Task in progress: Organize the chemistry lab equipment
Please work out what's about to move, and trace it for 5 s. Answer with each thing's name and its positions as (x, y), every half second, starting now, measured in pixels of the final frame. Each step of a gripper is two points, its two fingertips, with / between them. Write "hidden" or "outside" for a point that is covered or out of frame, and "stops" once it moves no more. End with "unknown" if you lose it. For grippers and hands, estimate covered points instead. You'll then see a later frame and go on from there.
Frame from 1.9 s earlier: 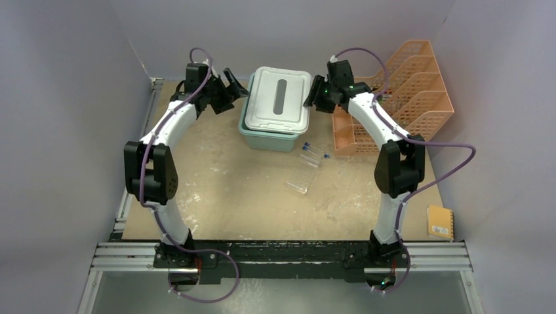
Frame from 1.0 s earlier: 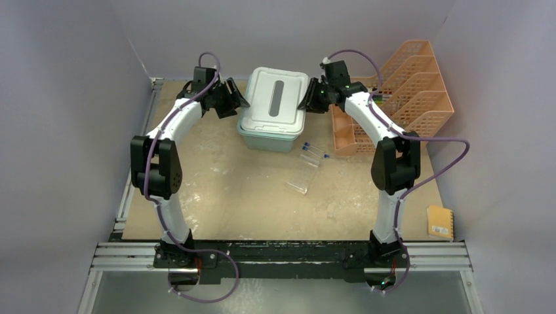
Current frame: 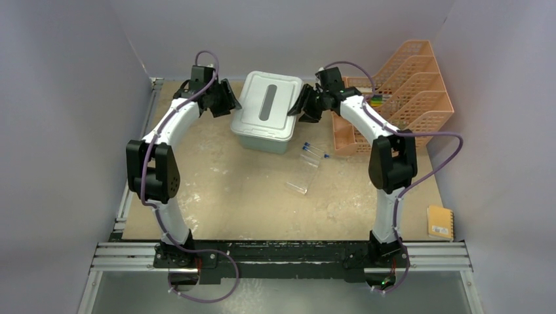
white bin lid: (267, 105) (261, 103) (234, 101) (219, 106) (221, 109) (221, 109) (221, 109) (227, 108) (231, 103) (246, 103) (257, 102)
teal plastic bin: (267, 114) (261, 113) (244, 108) (237, 107) (241, 108) (241, 108) (241, 108) (246, 108) (251, 105) (254, 108) (256, 111)
robot's left gripper: (231, 111)/(240, 107) (233, 111)/(239, 108) (207, 114)/(212, 111) (207, 119)/(214, 115) (202, 113)/(210, 110) (203, 89)/(214, 80) (221, 95)/(228, 90) (229, 94)/(233, 90) (237, 90)/(242, 86) (260, 94)/(266, 90) (265, 107)/(272, 102)
robot's right gripper: (289, 114)/(298, 120) (288, 112)/(295, 115) (277, 97)/(292, 101) (287, 94)/(302, 97) (278, 105)/(293, 108) (262, 93)/(274, 96) (261, 101)/(268, 104) (264, 103)/(268, 105) (271, 104)/(273, 106) (273, 118)/(276, 121) (277, 120)/(281, 124)

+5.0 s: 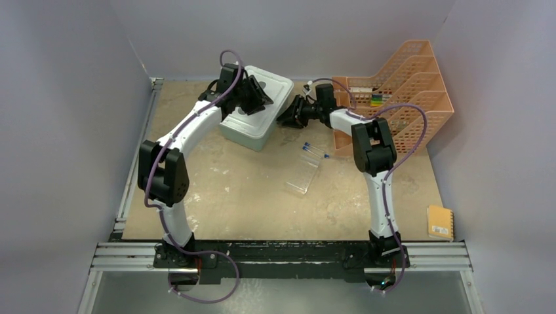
white bin lid: (257, 102) (247, 98) (238, 95) (236, 94) stops
teal plastic bin: (256, 111) (246, 107) (238, 104) stops
blue-capped test tube: (315, 149) (315, 149) (315, 149) (315, 149) (315, 149) (316, 148) (316, 139) (313, 120) (307, 107) (303, 107) (301, 121)
robot's left gripper: (265, 107)/(272, 102) (243, 109)/(255, 105) (227, 113)/(242, 109) (236, 117)/(249, 115) (243, 125)/(256, 123) (246, 125)/(258, 124) (246, 125)/(259, 123) (247, 124)/(265, 121) (289, 118)/(299, 116) (302, 118)/(306, 118) (299, 130)/(300, 131)
robot's right gripper: (277, 120)/(281, 124) (274, 113)/(281, 117) (264, 116)/(274, 120) (302, 130)/(310, 129) (314, 149)/(320, 147) (315, 147)/(318, 146) (314, 144)/(318, 142) (314, 132)/(315, 131) (305, 106)/(307, 107) (301, 106)/(302, 107) (302, 105)/(310, 110)

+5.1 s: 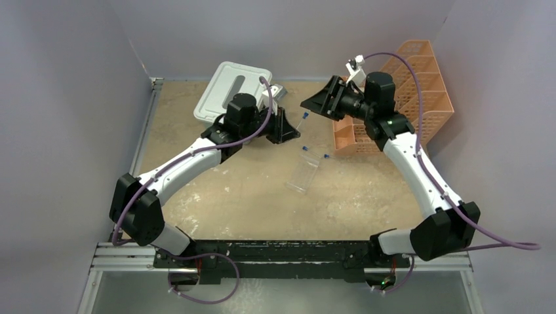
blue-capped test tube: (301, 123) (300, 129) (302, 135) (308, 140) (305, 147) (302, 153) (300, 159) stops
robot's left gripper: (298, 133)/(299, 134) (297, 137)/(299, 139) (295, 137)/(299, 141) (249, 135)/(266, 135) (232, 131)/(249, 126) (230, 132)/(247, 127) (230, 132)/(247, 128) (230, 132)/(247, 128) (227, 133)/(247, 127) (230, 132)/(251, 126) (238, 131)/(257, 127)
robot's right gripper: (302, 104)/(311, 108) (302, 120)/(308, 123) (303, 123)/(304, 124) (305, 134)/(307, 133) (303, 148)/(305, 147) (300, 147)/(302, 146) (300, 152)/(302, 152) (297, 151)/(300, 150) (293, 138)/(311, 135) (310, 142)/(319, 140) (307, 151)/(314, 149)

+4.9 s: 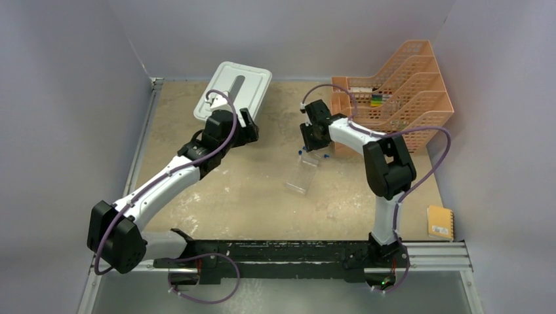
blue-capped test tube: (313, 153) (313, 152) (314, 125) (304, 125) (301, 127) (296, 132) (295, 139) (295, 142) (296, 142) (297, 142) (305, 144)
robot's left gripper: (237, 132)/(257, 128) (240, 130)/(260, 125) (260, 125)/(277, 123) (296, 118)/(306, 118) (299, 122)/(306, 122) (299, 134)/(301, 135) (296, 140)/(297, 142) (295, 143)/(296, 145) (296, 143)/(297, 145) (296, 142)/(297, 144) (274, 146)/(283, 150)
robot's right gripper: (308, 150)/(314, 148) (308, 146)/(309, 145) (311, 110)/(313, 110) (303, 115)/(304, 115) (302, 115)/(303, 115) (299, 116)/(304, 119) (295, 122)/(306, 127) (300, 130)/(304, 132) (301, 131)/(303, 132) (299, 132)/(301, 132) (318, 140)/(320, 139)

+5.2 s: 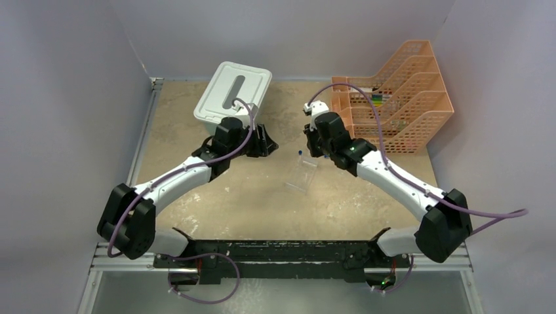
blue-capped test tube: (308, 146) (306, 158) (305, 162) stops
robot's left gripper: (267, 145)/(277, 145) (255, 139)/(264, 138) (254, 140)/(263, 139) (254, 141)/(262, 140) (253, 141)/(262, 139) (251, 140)/(260, 138) stops
robot's right gripper: (310, 144)/(312, 143) (306, 151)/(308, 150) (303, 154)/(305, 153) (301, 160)/(306, 158) (297, 157)/(308, 153) (321, 140)/(331, 139) (323, 157)/(333, 154) (322, 157)/(329, 153) (326, 158)/(329, 156) (326, 162)/(333, 157) (330, 163)/(332, 162)

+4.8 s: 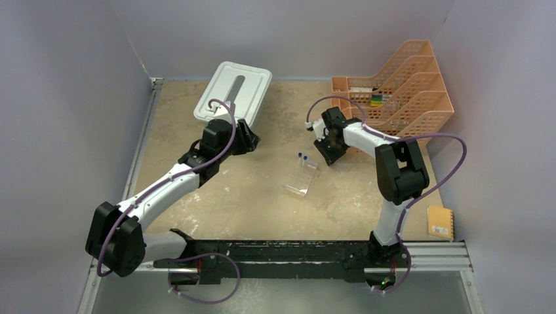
blue-capped test tube: (340, 165) (339, 166) (326, 140) (316, 132) (314, 136) (313, 143) (310, 149) (310, 150) (321, 143) (312, 156) (311, 162)
robot's left gripper: (248, 139)/(258, 138) (249, 138)/(260, 136) (272, 134)/(286, 132) (309, 136)/(316, 134) (316, 141)/(317, 141) (310, 152)/(311, 153) (309, 155)/(310, 156) (309, 155)/(310, 156) (283, 149)/(292, 152) (259, 142)/(270, 141) (255, 143)/(266, 141)
robot's right gripper: (329, 164)/(332, 161) (332, 155)/(333, 154) (327, 125)/(329, 125) (318, 118)/(320, 118) (313, 122)/(320, 127) (316, 131)/(325, 135) (315, 136)/(320, 139) (314, 140)/(316, 141) (320, 133)/(322, 133) (313, 151)/(315, 150) (309, 154)/(311, 153)

